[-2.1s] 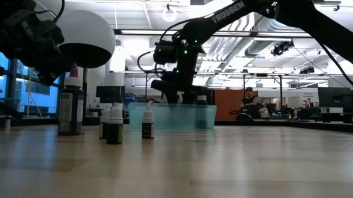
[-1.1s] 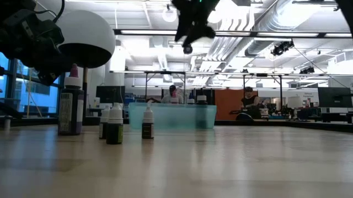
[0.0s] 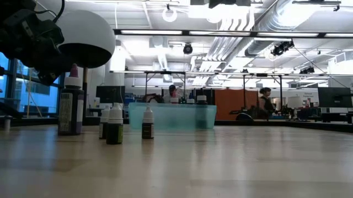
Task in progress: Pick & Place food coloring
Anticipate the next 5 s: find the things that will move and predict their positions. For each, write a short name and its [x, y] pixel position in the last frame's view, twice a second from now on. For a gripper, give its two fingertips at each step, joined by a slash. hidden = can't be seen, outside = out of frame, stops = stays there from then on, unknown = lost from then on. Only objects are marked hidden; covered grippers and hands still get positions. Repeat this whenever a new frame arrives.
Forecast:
right gripper: [211, 7]/[217, 4] [205, 63]/[208, 53] [183, 98]/[182, 90] [155, 117]/[153, 112] [152, 105]/[150, 98] [155, 106]/[153, 100] [154, 113]/[151, 108] [148, 115]/[145, 110] [141, 114]/[138, 113] [142, 115]/[140, 114] [145, 122]/[143, 118]

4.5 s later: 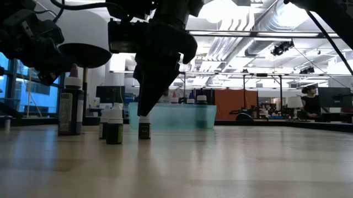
small dropper bottle with orange-marked label: [145, 124] [145, 124] [146, 124] [146, 124] [146, 124] [150, 124] [152, 86] [149, 35] [145, 27] [147, 60] [155, 97]
right gripper: [142, 115]/[140, 114] [145, 122]/[143, 118] [148, 128]/[146, 121] [147, 124]/[145, 119] [144, 119]/[142, 117] [147, 119]/[146, 117] [150, 81]/[151, 80] [148, 30]/[151, 31] [144, 22]/[148, 24] [146, 56]/[150, 57] [152, 93]/[158, 93]

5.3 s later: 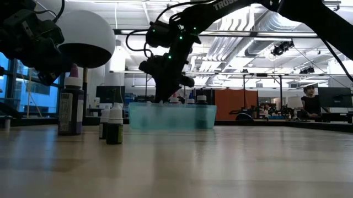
small dropper bottle with orange-marked label: [161, 106] [162, 108] [163, 117] stops
right gripper: [158, 102]/[164, 102] [158, 104]/[164, 104] [161, 113]/[167, 113] [163, 113]/[169, 113] [162, 112]/[171, 113] [153, 88]/[161, 90] [159, 45]/[162, 45] [161, 11]/[160, 7] [133, 25]/[133, 20] [116, 60]/[115, 54] [116, 94]/[113, 90]

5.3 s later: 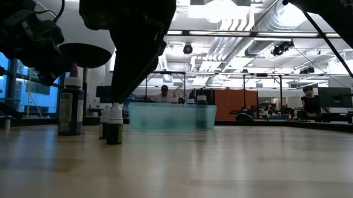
small dropper bottle with green label: [115, 125] [115, 125] [115, 125] [114, 125] [113, 125] [137, 129] [198, 141] [230, 145] [238, 144] stops
right gripper: [117, 103]/[114, 98] [116, 115]/[122, 114] [111, 113]/[119, 111] [109, 112]/[117, 109] [107, 109]/[114, 106] [121, 107]/[126, 104] [156, 104]/[157, 100] [190, 74]/[189, 69] outside [238, 116]/[266, 127] [255, 146]/[279, 148]

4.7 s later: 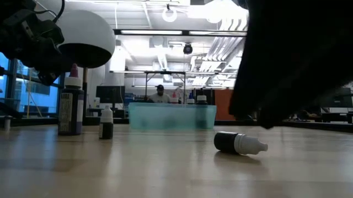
small dropper bottle with green label: [239, 144] [239, 144] [239, 144] [236, 144] [224, 143] stops
right gripper: [238, 116]/[266, 127] [261, 159]/[282, 157] [246, 157]/[269, 156] [238, 154]/[264, 157] [204, 147]/[237, 158] [221, 149]/[245, 154] [250, 138]/[268, 142] [237, 130]/[253, 135] [213, 123]/[228, 129] [199, 133]/[215, 136] [200, 142]/[214, 143]

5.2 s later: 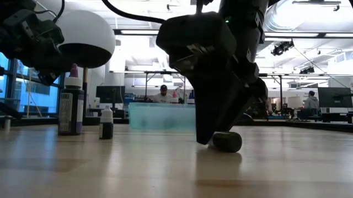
small dropper bottle with green label: [223, 141] [227, 141] [229, 140] [180, 105] [154, 79] [153, 87] [150, 106] [151, 113] [153, 116] [153, 119] [153, 119]
right gripper: [202, 144]/[215, 144] [204, 145]/[213, 144] [205, 145]/[213, 144] [166, 105]/[172, 103] [149, 76]/[155, 76] [150, 84]/[156, 84] [146, 102]/[153, 102] [149, 109]/[155, 110] [149, 111]/[158, 112] [147, 110]/[160, 112] [145, 108]/[159, 111]

